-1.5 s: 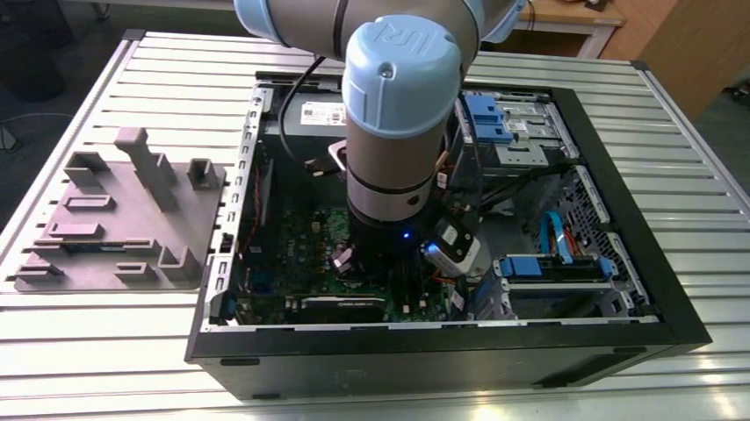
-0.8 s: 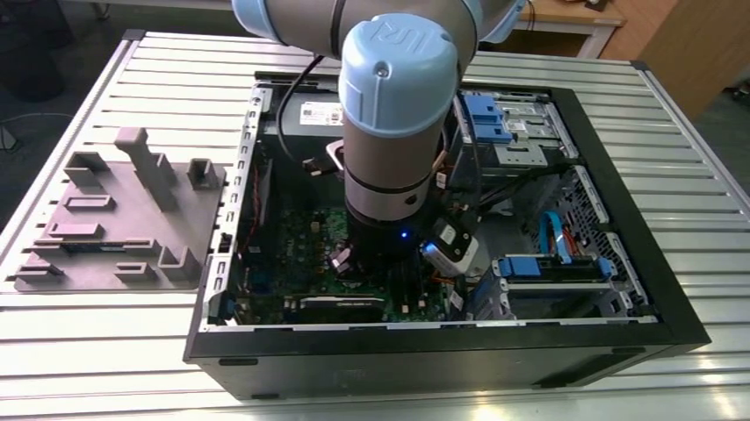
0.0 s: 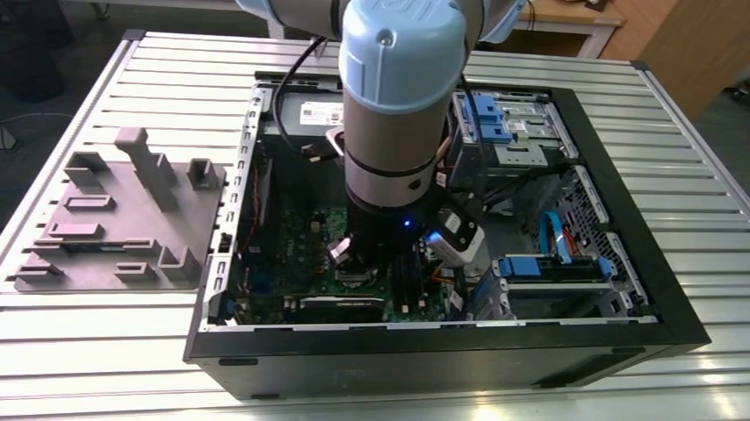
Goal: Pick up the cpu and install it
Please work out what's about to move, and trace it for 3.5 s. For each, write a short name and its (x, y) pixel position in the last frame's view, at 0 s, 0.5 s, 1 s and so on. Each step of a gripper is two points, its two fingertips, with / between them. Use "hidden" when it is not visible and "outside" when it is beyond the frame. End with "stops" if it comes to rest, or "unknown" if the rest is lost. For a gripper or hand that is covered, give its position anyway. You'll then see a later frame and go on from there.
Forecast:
gripper: (384, 277)/(384, 277) (385, 272)/(384, 272) (384, 272)/(384, 272) (382, 270)/(382, 270) (379, 268)/(379, 268) (375, 266)/(375, 266) (371, 265)/(371, 265) (372, 260)/(371, 260)

